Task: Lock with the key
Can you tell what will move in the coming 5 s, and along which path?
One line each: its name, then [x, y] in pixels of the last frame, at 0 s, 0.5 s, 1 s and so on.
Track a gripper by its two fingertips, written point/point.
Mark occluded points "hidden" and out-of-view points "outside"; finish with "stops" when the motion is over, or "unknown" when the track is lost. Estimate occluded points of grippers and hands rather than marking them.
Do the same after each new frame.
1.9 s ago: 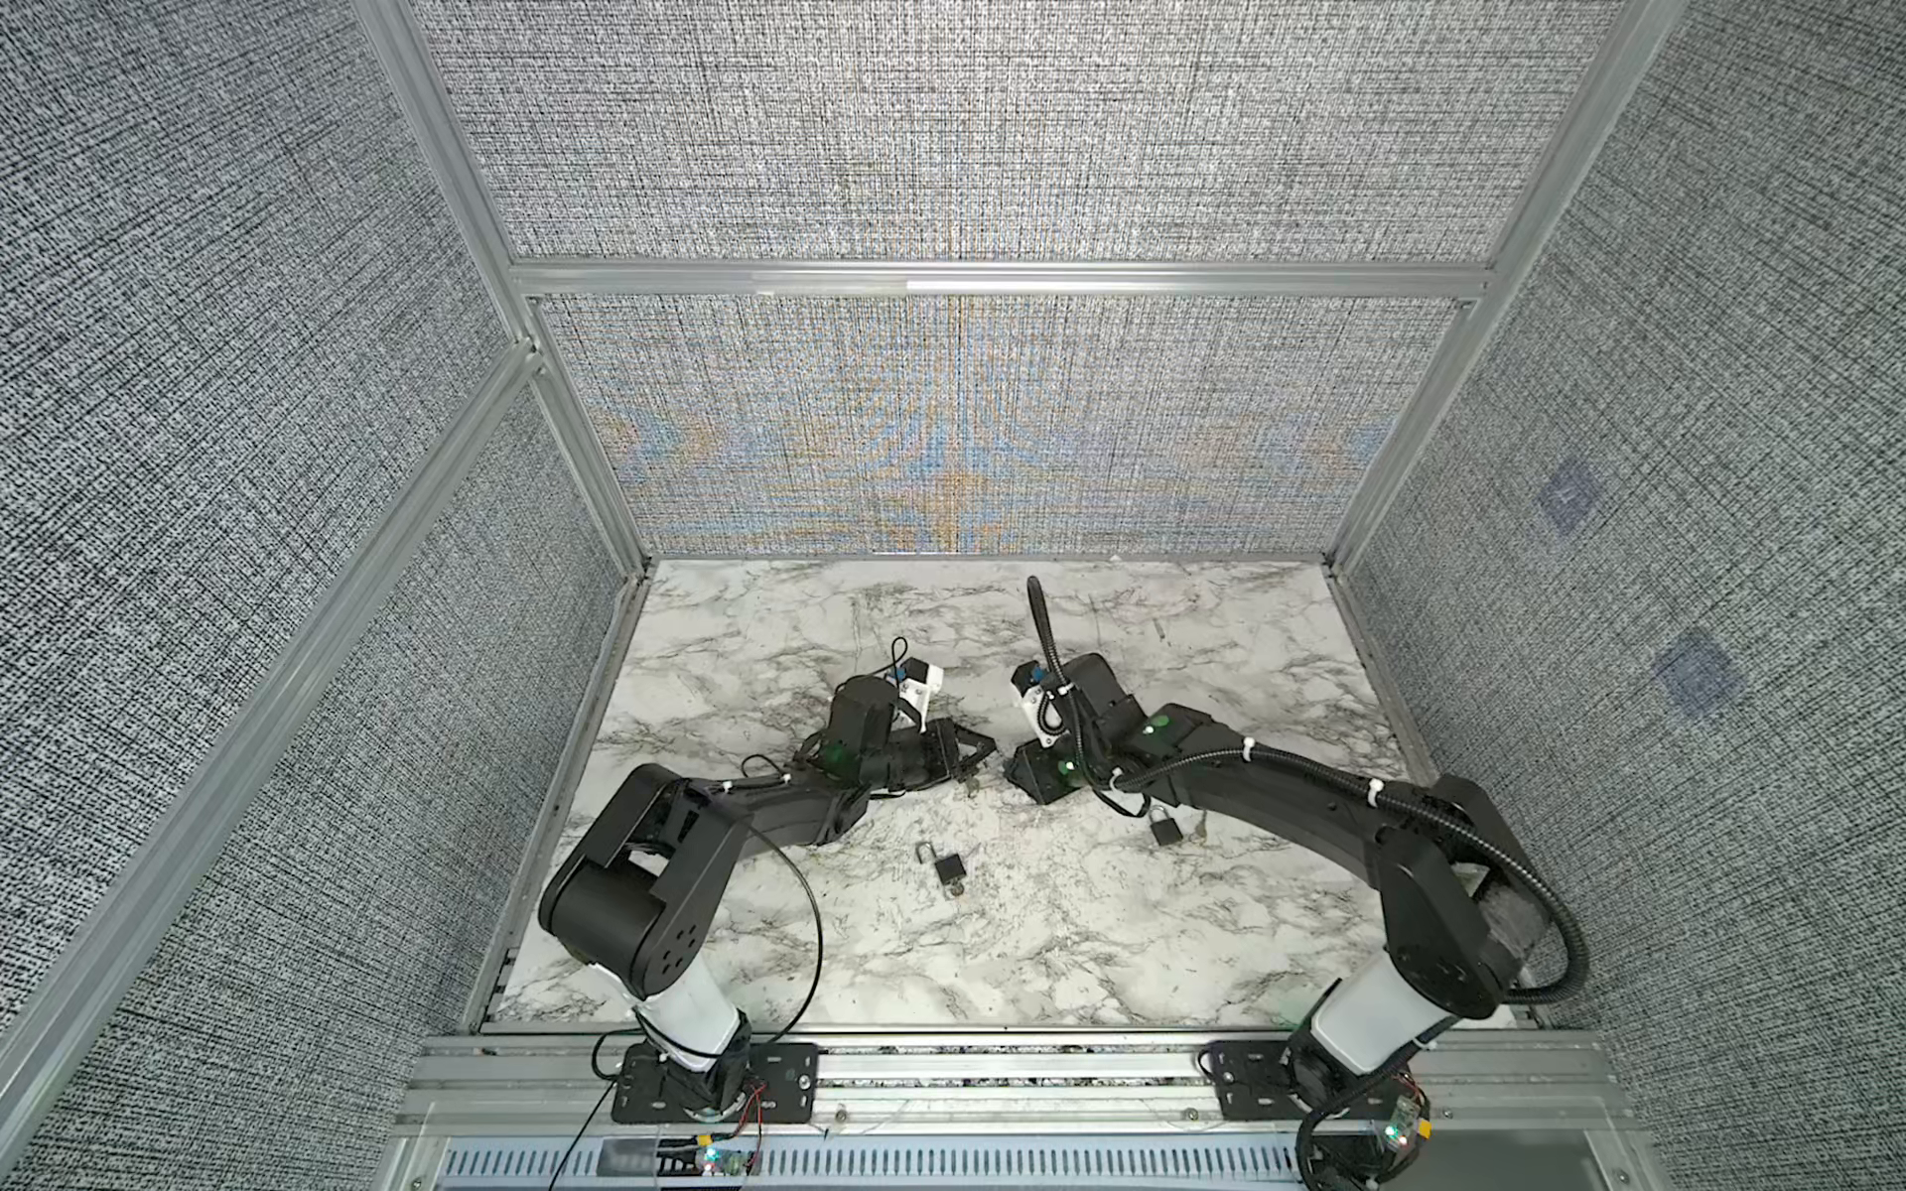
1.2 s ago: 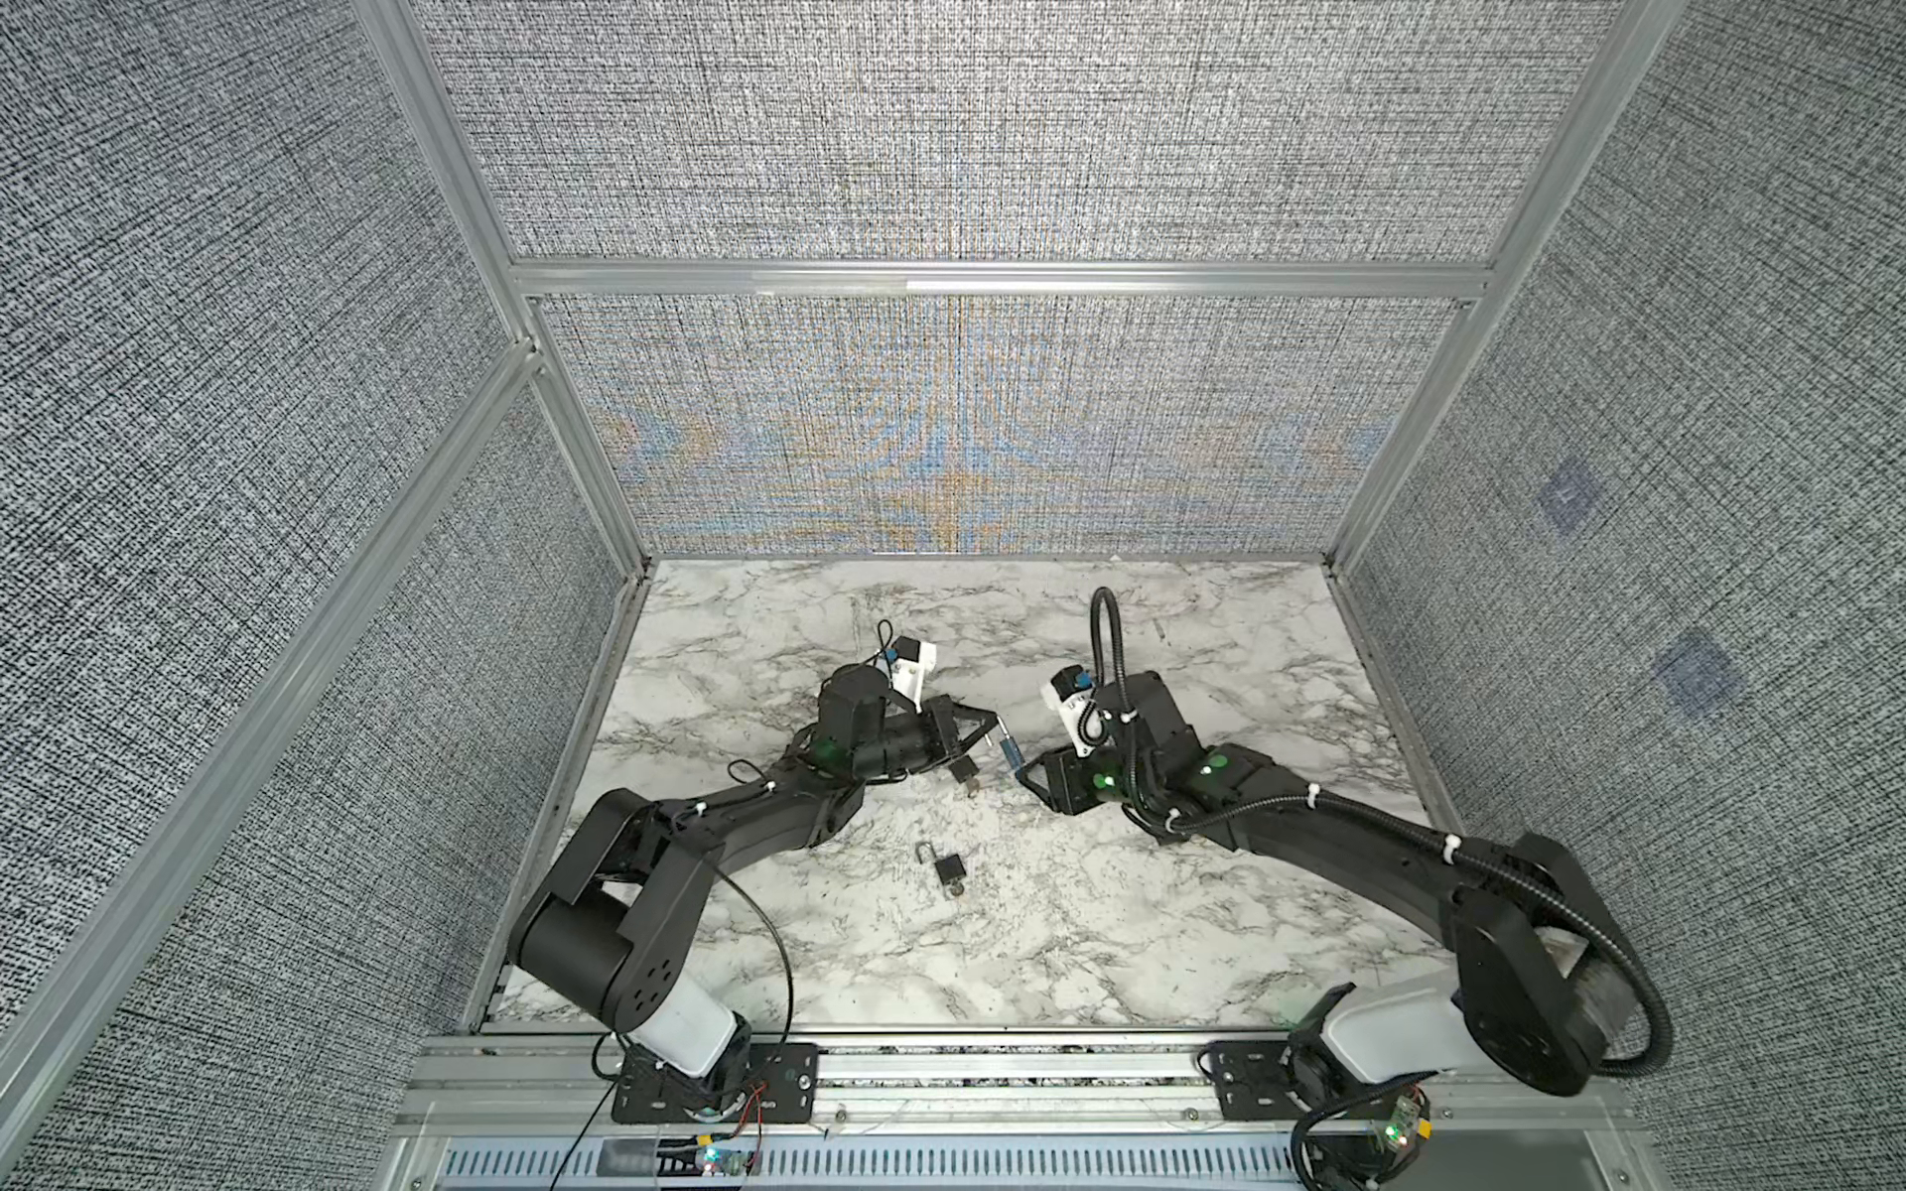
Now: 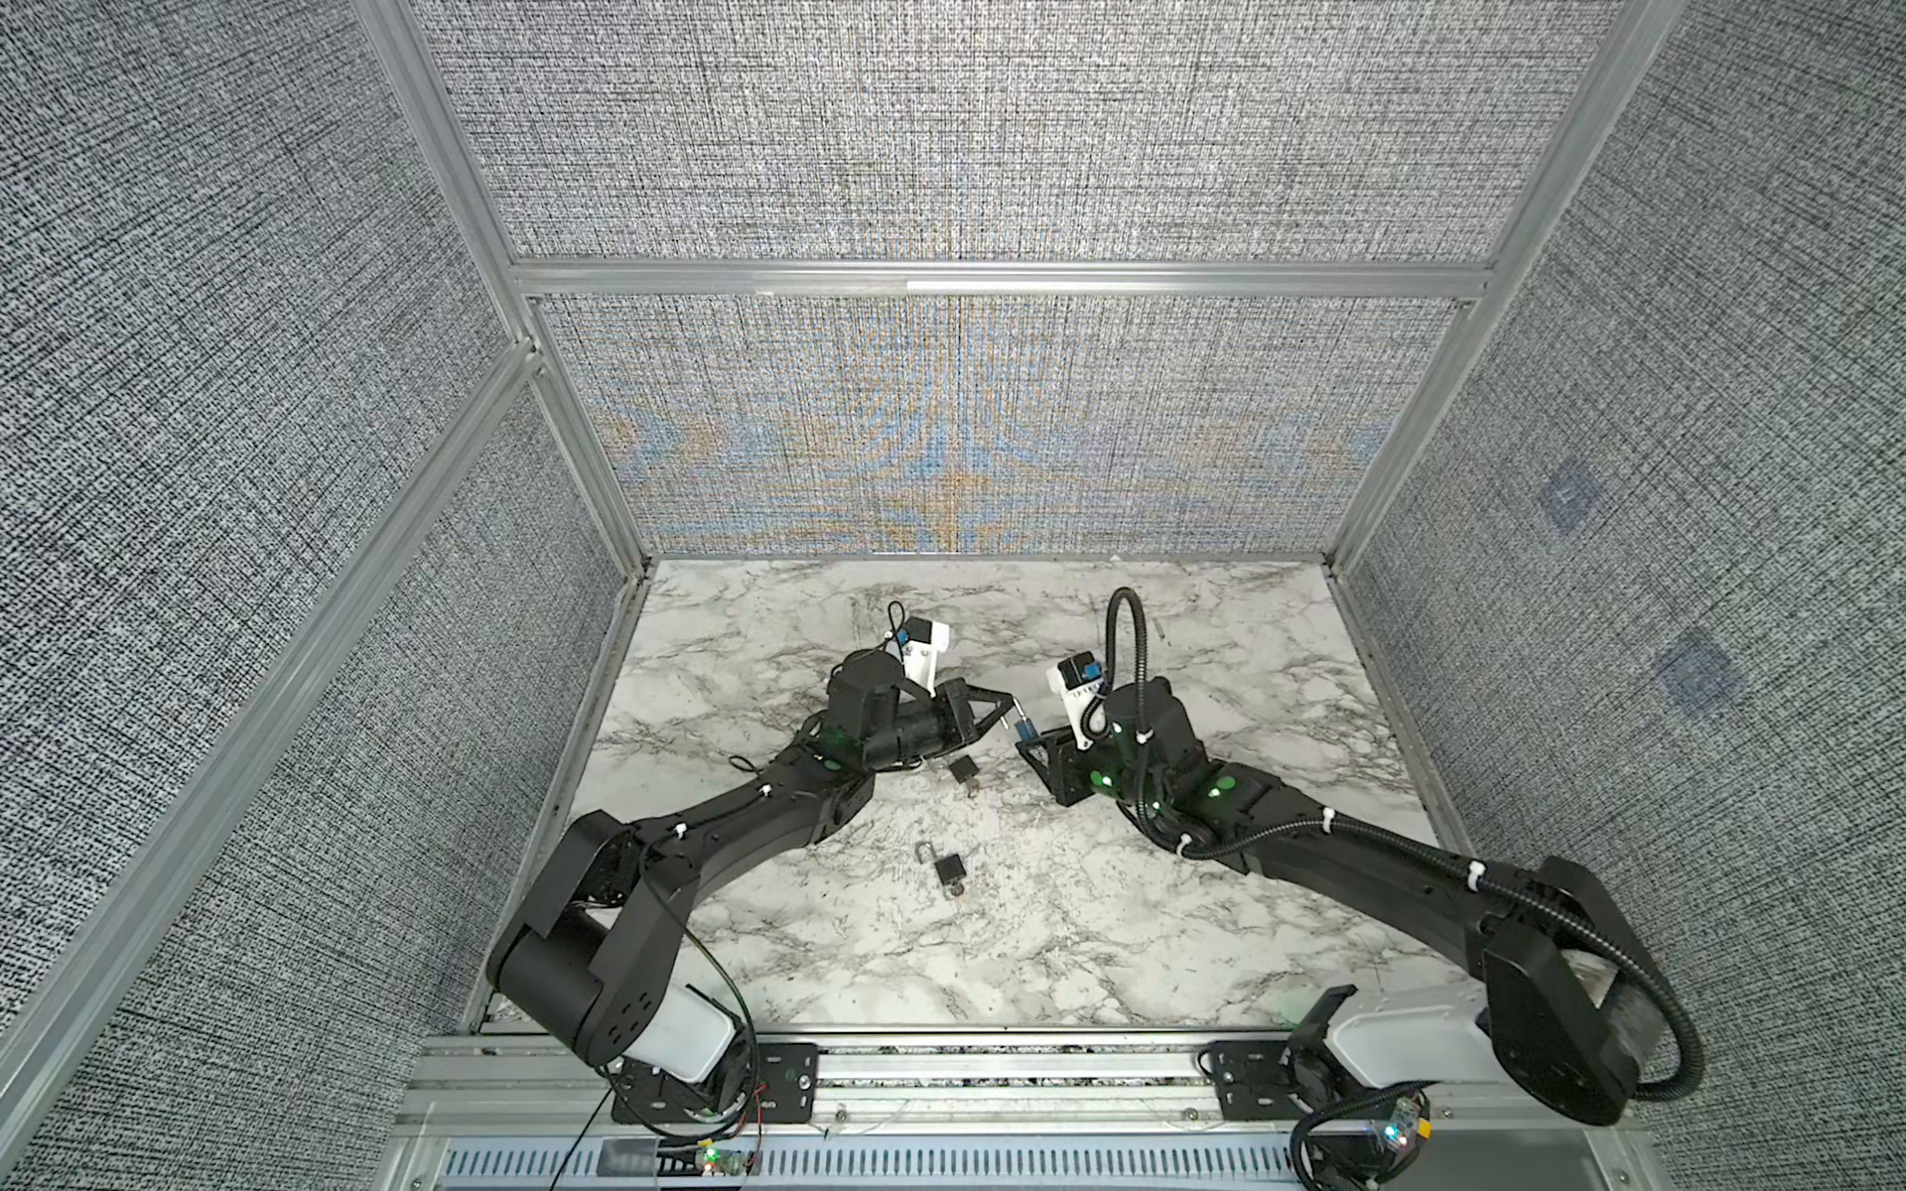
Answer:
blue padlock: [1028, 729] [1029, 727] [1030, 731] [1033, 757] [1035, 774] stops
robot's left gripper: [1010, 701]/[1011, 701] [1009, 699]/[1011, 699] [1001, 703]/[1015, 698] [979, 700]/[996, 701] [1002, 735]/[1014, 741] [1007, 739]/[1017, 745] [1005, 735]/[1016, 740] [1009, 748]/[1016, 752] stops
robot's right gripper: [1020, 746]/[1039, 739] [1026, 741]/[1027, 741] [1035, 743]/[1038, 742] [1044, 776]/[1045, 775] [1045, 794]/[1046, 794] stops

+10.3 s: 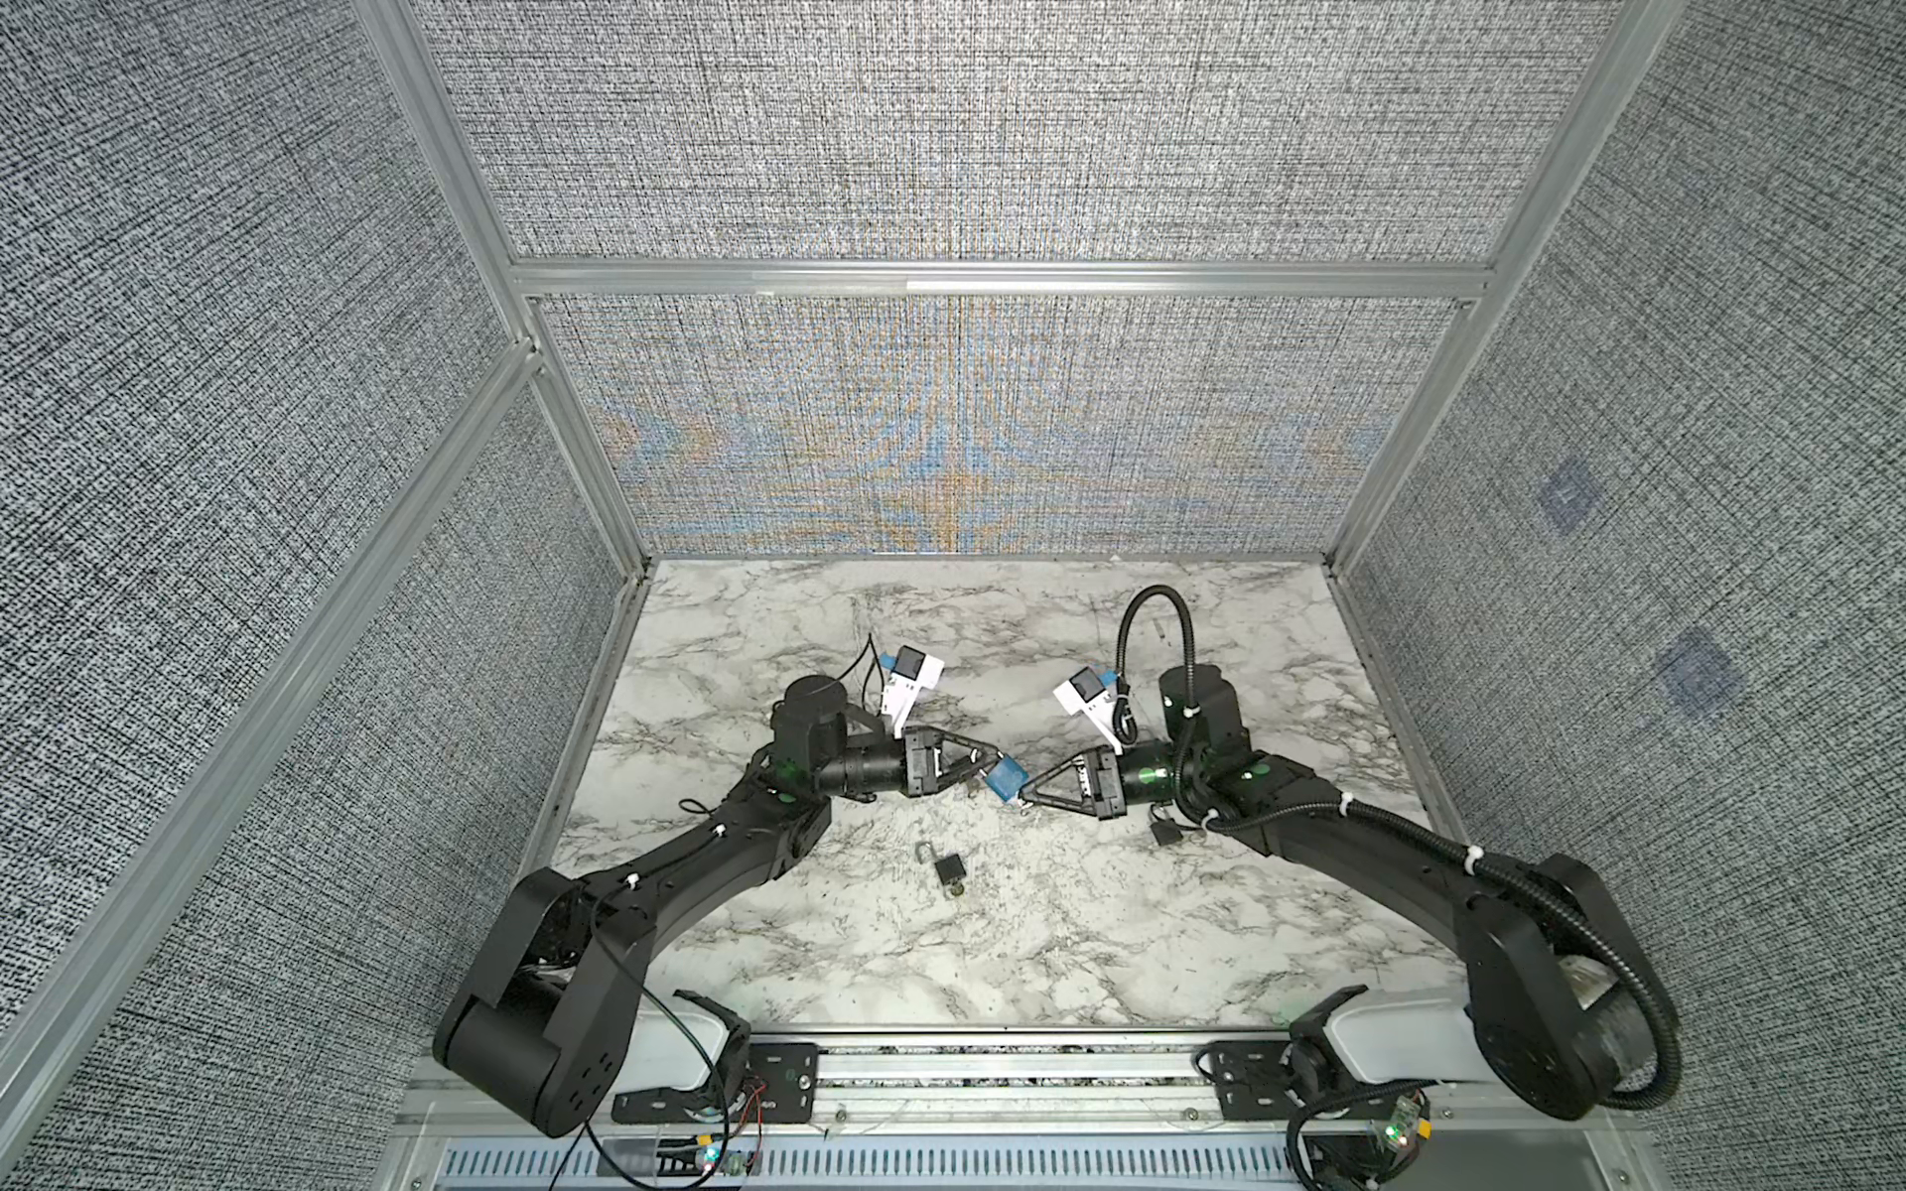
blue padlock: [1004, 774] [989, 753] [1010, 749] [1069, 751] [1105, 740] [1104, 756] [1095, 771] stops
small silver key: [1024, 798] [1030, 792] [1093, 755] [1158, 716] [1176, 724] [1176, 727] [1174, 730] [1176, 734] [1171, 743] [1133, 750] [1123, 755]
robot's left gripper: [995, 754]/[996, 754] [979, 734]/[979, 734] [993, 731]/[994, 731] [1073, 736]/[1074, 736] [1110, 724]/[1111, 724] [1110, 742]/[1111, 742] [1098, 757]/[1100, 757] [1079, 742]/[1090, 742] [1058, 691]/[1071, 693] [1000, 669]/[1015, 672] [952, 690]/[970, 692]
robot's right gripper: [1024, 791]/[1024, 791] [1038, 799]/[1038, 799] [1102, 742]/[1103, 742] [1162, 724]/[1162, 724] [1183, 730]/[1183, 730] [1180, 732]/[1180, 732] [1179, 737]/[1179, 737] [1180, 740]/[1180, 740] [1176, 750]/[1176, 750] [1135, 755]/[1135, 755] [1123, 759]/[1123, 759]

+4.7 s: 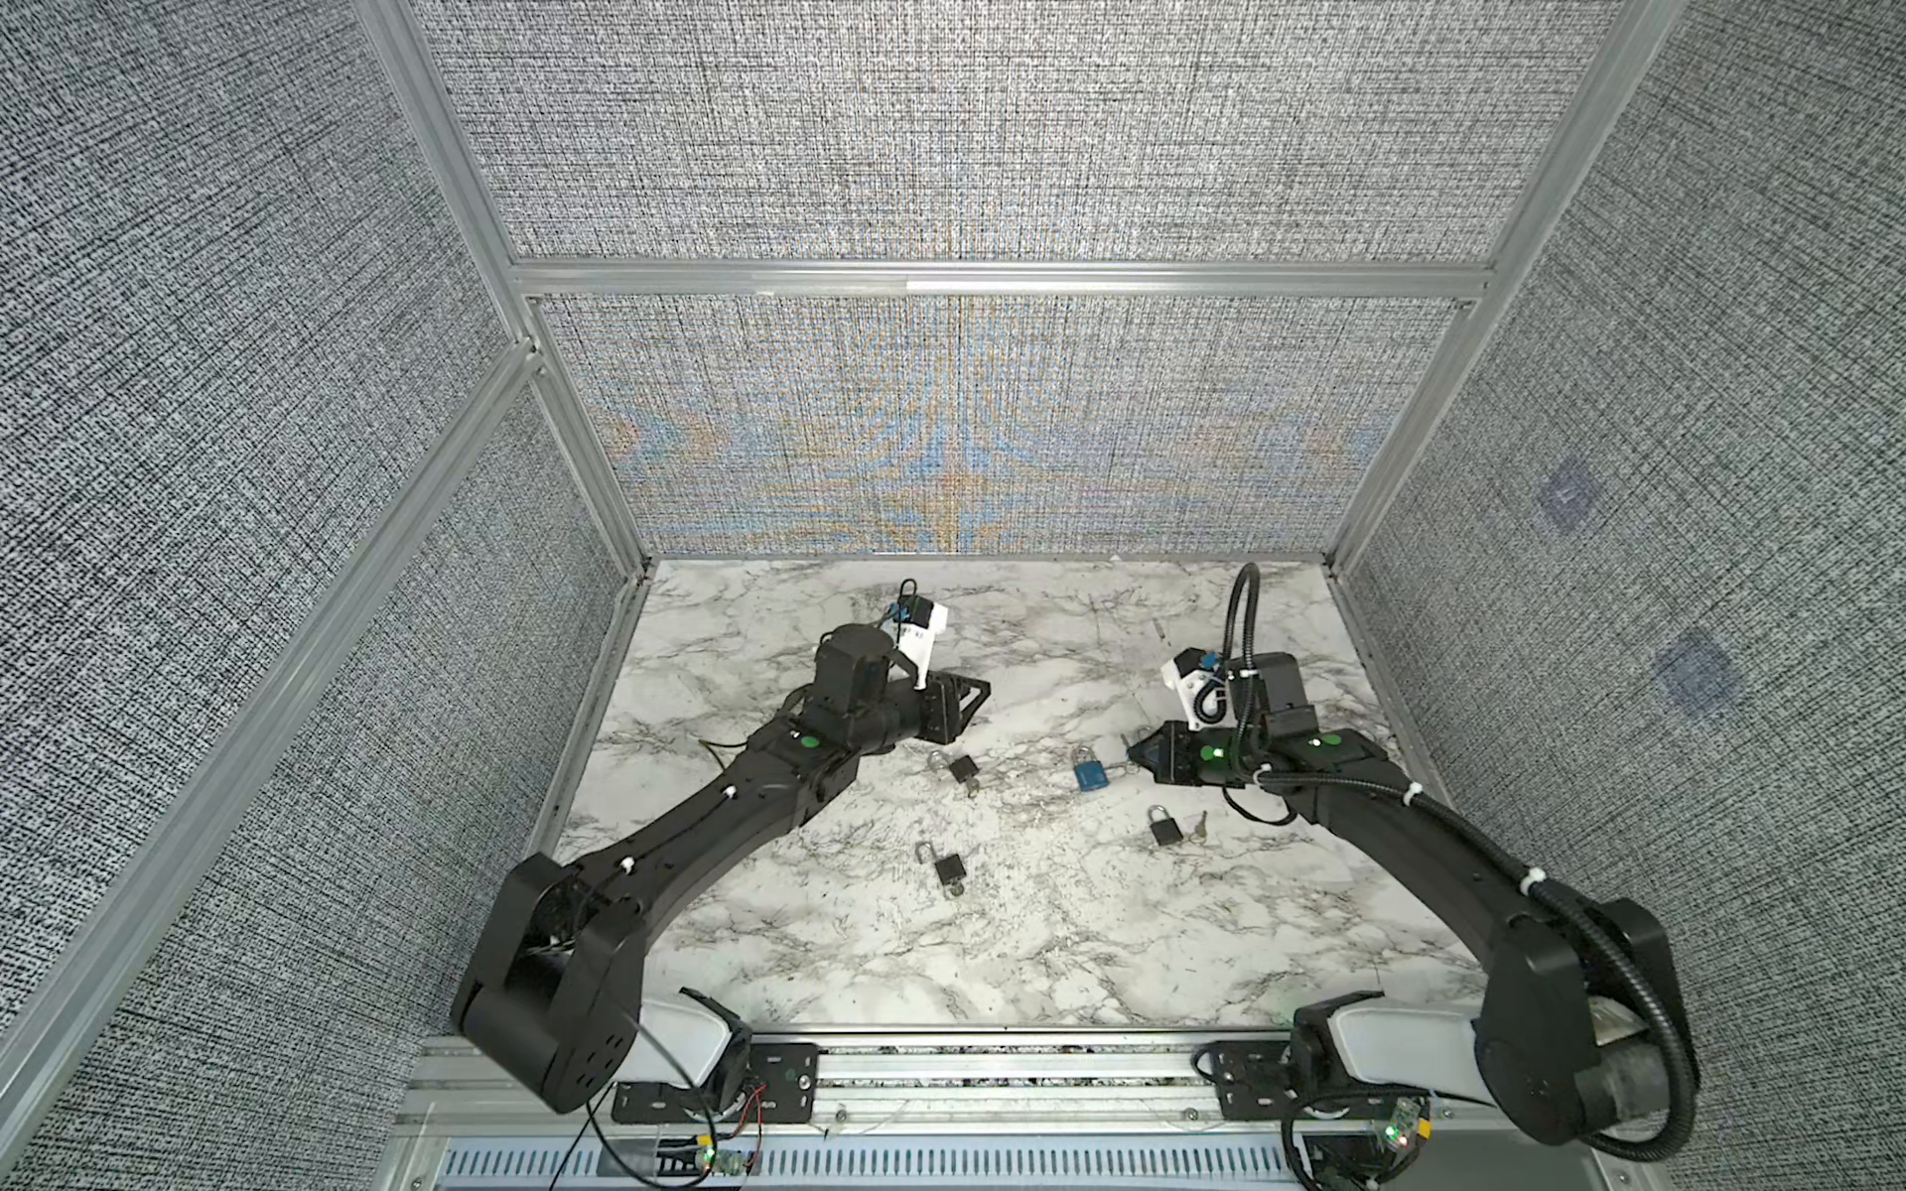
robot's left gripper: [971, 686]/[988, 689] [952, 691]/[970, 693] [958, 692]/[976, 695] [959, 693]/[977, 694] [959, 693]/[977, 695] [922, 697]/[941, 696] [880, 706]/[899, 702] [872, 720]/[891, 715] stops
robot's right gripper: [1132, 753]/[1132, 753] [1120, 767]/[1120, 767] [1113, 759]/[1114, 759] [1109, 765]/[1111, 765] [1106, 750]/[1119, 751] [1052, 740]/[1066, 737] [965, 749]/[986, 739] [952, 768]/[972, 756] stops

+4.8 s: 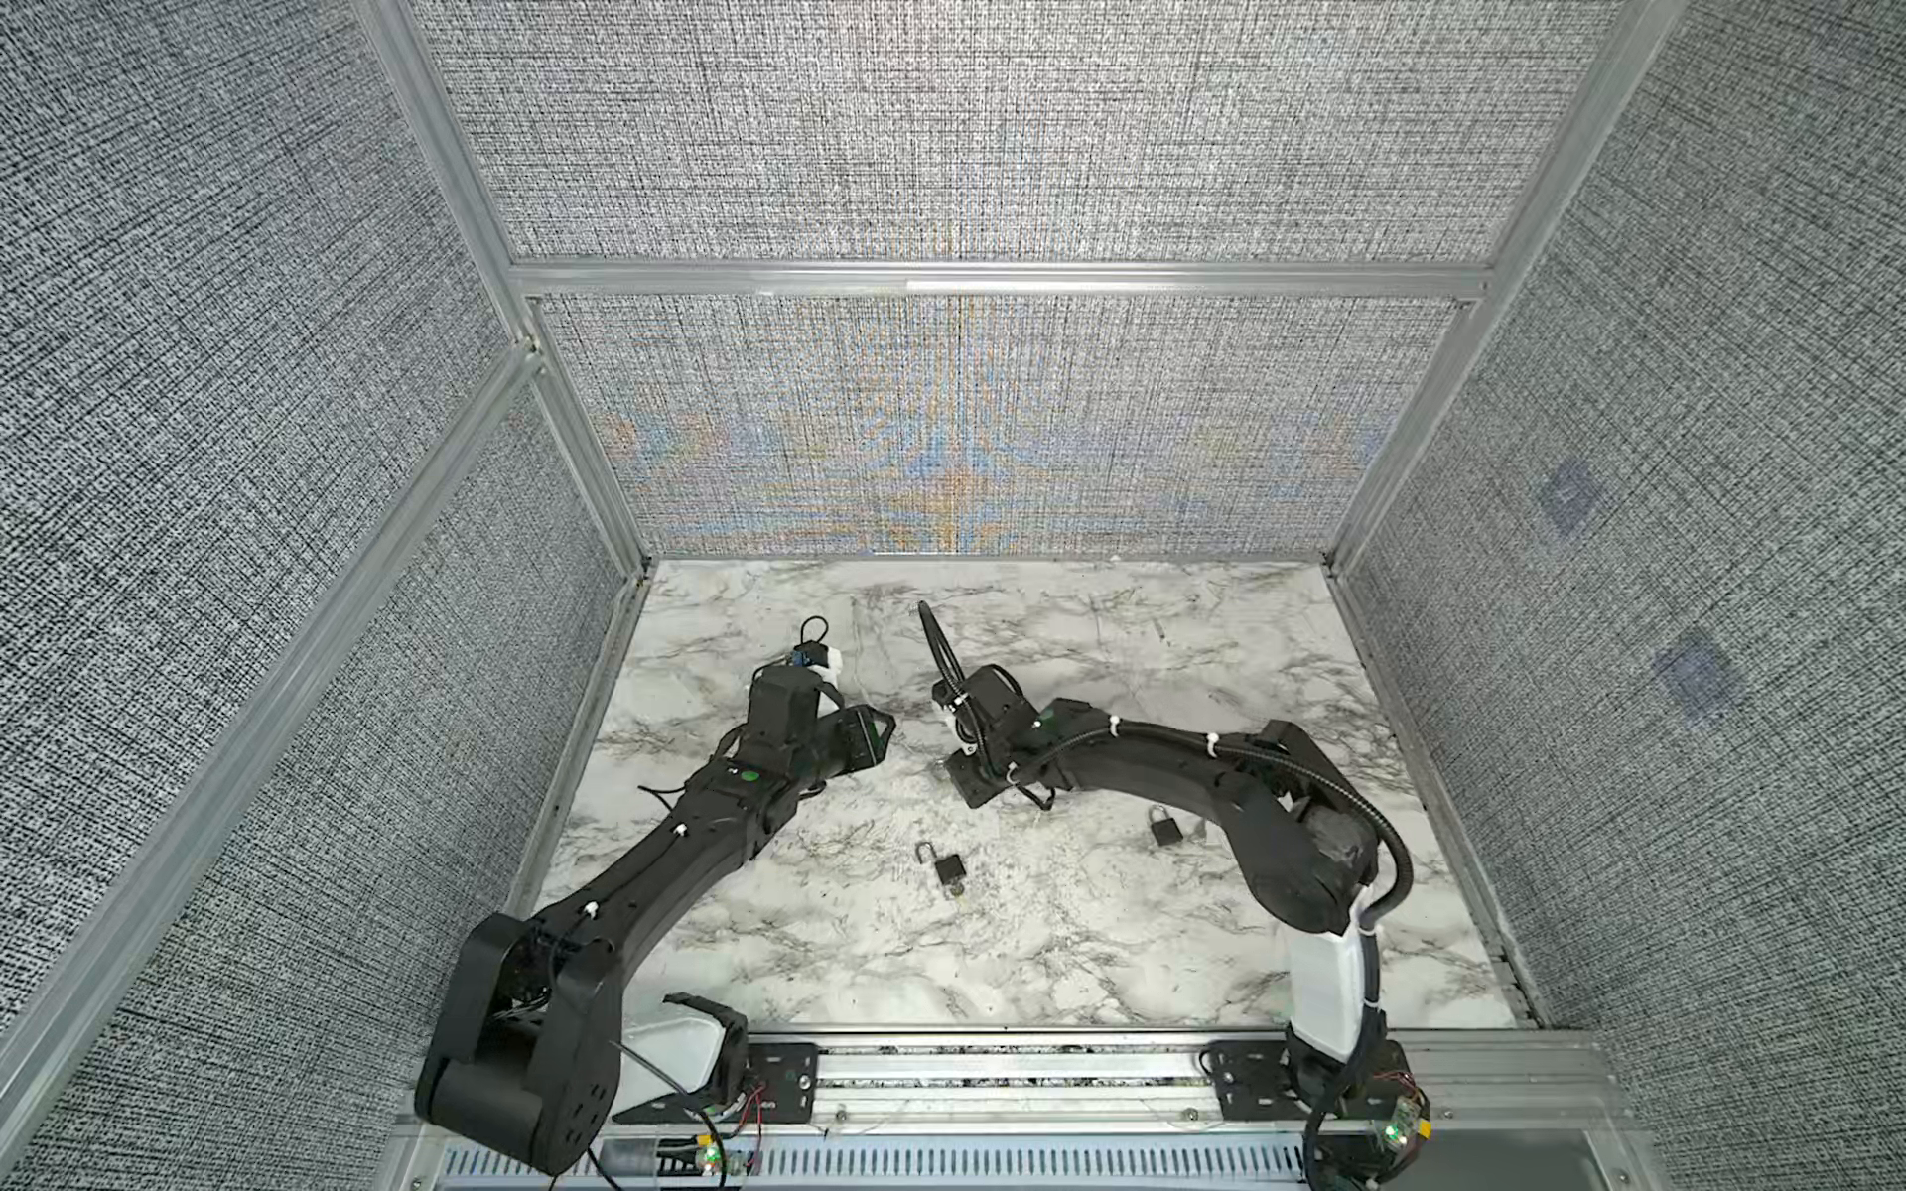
robot's left gripper: [873, 727]/[893, 722] [907, 745]/[924, 740] [938, 744]/[953, 741] [941, 746]/[952, 744] [948, 747]/[956, 746] [946, 747]/[953, 747] [896, 724]/[905, 722] [885, 730]/[894, 727] stops
robot's right gripper: [961, 775]/[975, 767] [967, 775]/[981, 768] [968, 768]/[983, 761] [971, 762]/[985, 755] [972, 762]/[985, 755] [972, 763]/[986, 756] [951, 766]/[972, 756] [952, 770]/[974, 761] [935, 797]/[957, 788] [899, 793]/[921, 783] [922, 812]/[944, 801]

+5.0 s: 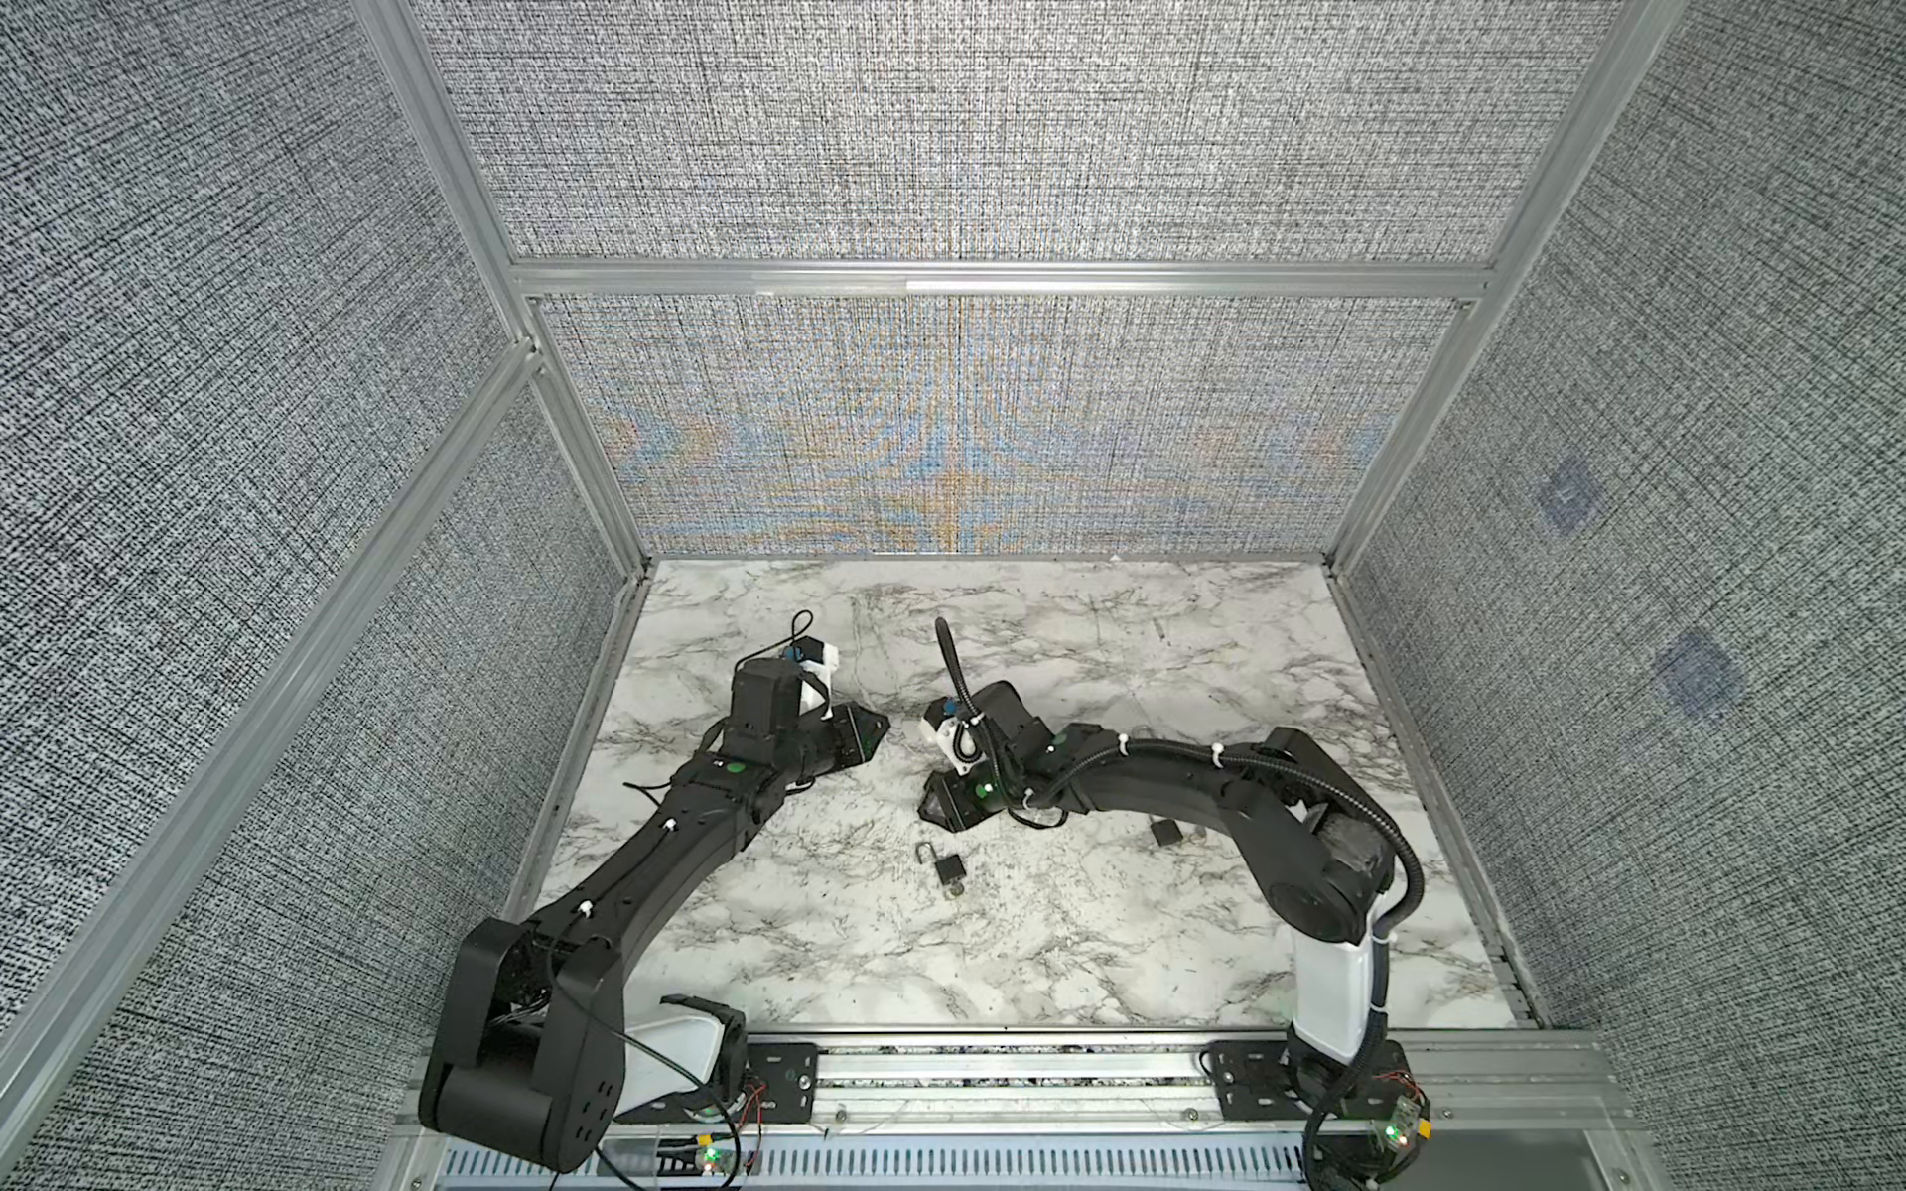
robot's left gripper: [879, 725]/[888, 722] [872, 723]/[881, 720] [865, 721]/[875, 719] [862, 723]/[872, 721] [861, 726]/[871, 723] [860, 729]/[870, 726] [860, 730]/[870, 727] [860, 730]/[870, 727] [867, 756]/[882, 751] [894, 776]/[908, 770] [910, 768]/[922, 762]
robot's right gripper: [922, 812]/[944, 801] [903, 808]/[925, 798] [895, 768]/[916, 758] [927, 771]/[949, 759] stops

